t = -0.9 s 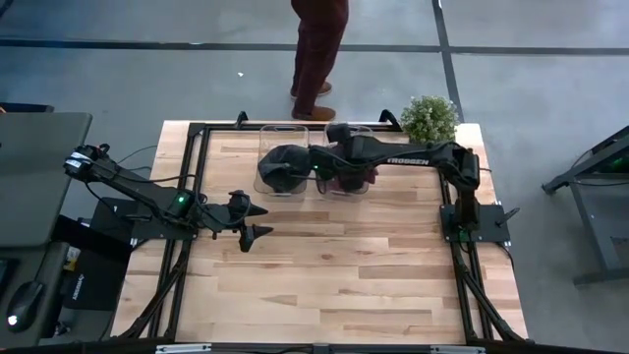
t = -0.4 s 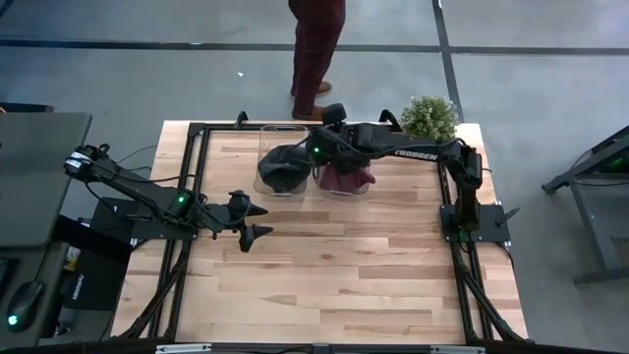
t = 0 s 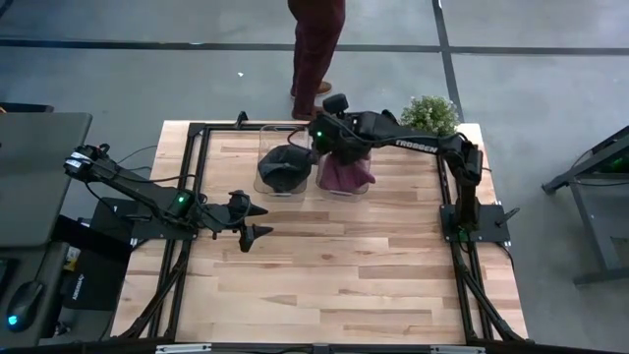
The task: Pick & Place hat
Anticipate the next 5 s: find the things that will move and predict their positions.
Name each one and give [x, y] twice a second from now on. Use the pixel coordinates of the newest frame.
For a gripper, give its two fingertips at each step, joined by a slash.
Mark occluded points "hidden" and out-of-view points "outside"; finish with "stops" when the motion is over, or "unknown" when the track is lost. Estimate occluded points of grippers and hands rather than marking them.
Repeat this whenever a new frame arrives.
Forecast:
robot's left gripper: [268, 213]/[273, 229] [268, 213]/[273, 229] [268, 213]/[273, 229] [268, 213]/[273, 229] [268, 213]/[273, 229] [268, 213]/[273, 229] [268, 213]/[273, 229] [268, 213]/[273, 229] [268, 214]/[273, 231] [270, 220]/[270, 238] [260, 208]/[254, 222]
robot's right gripper: [336, 126]/[336, 124] [343, 148]/[343, 146] [344, 168]/[343, 167] [349, 181]/[348, 179] [351, 182]/[348, 172] [348, 182]/[344, 167] [341, 176]/[340, 171] [356, 178]/[356, 178] [383, 176]/[383, 176] [403, 175]/[403, 175] [401, 181]/[401, 181]

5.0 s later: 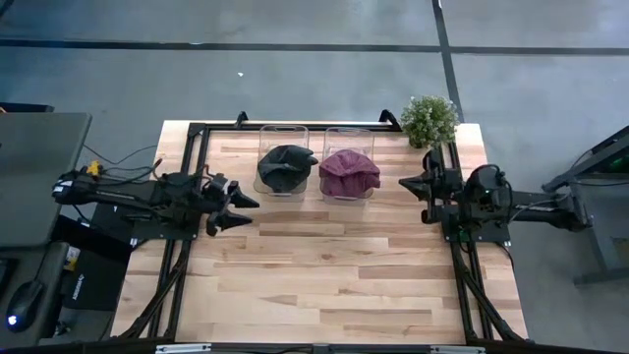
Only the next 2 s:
robot's left gripper: [260, 208]/[254, 222] [254, 219]/[244, 233] [250, 235]/[237, 247] [251, 236]/[243, 245] [249, 237]/[244, 247]
robot's right gripper: [401, 181]/[401, 181] [399, 186]/[399, 186] [390, 195]/[390, 195] stops

